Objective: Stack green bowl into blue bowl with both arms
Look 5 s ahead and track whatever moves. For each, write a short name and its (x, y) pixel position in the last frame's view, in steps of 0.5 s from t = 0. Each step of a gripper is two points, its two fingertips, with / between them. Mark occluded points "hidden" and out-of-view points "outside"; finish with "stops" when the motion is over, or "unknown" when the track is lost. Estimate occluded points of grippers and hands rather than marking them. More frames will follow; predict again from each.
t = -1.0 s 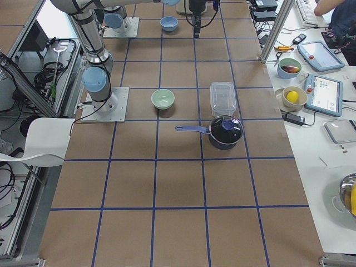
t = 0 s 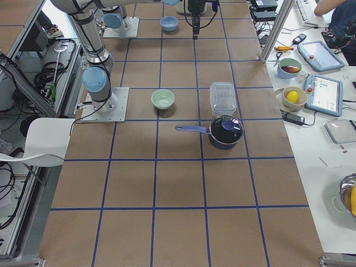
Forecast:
green bowl: (162, 99) (162, 99) (162, 99) (162, 99) (162, 99) (163, 100) (165, 100) (166, 101) (177, 84) (189, 65) (192, 50)
blue bowl: (169, 23) hidden hidden hidden (180, 23) (182, 33) (183, 43) (185, 54) stops
left gripper: (195, 39)/(196, 38) (193, 55)/(195, 52) (192, 70)/(195, 67) (185, 86)/(188, 83) (178, 102)/(181, 99) (174, 105)/(177, 103) (171, 107)/(173, 105) (168, 109)/(169, 107) (177, 93)/(178, 91) (187, 75)/(189, 72) (189, 57)/(190, 55)
right gripper: outside outside outside outside (181, 29)/(181, 27) (184, 36)/(184, 34) (187, 43)/(187, 41) (190, 51)/(190, 49) outside outside outside

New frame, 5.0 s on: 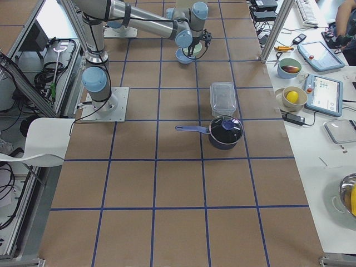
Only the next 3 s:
green bowl: (192, 48) (188, 48) (186, 51) (185, 55) stops
left gripper: (189, 56)/(190, 54) (187, 55)/(188, 54) (186, 56)/(187, 54) (186, 54)/(189, 53) (189, 43)/(191, 41) (191, 32)/(194, 30) (190, 37)/(192, 35)

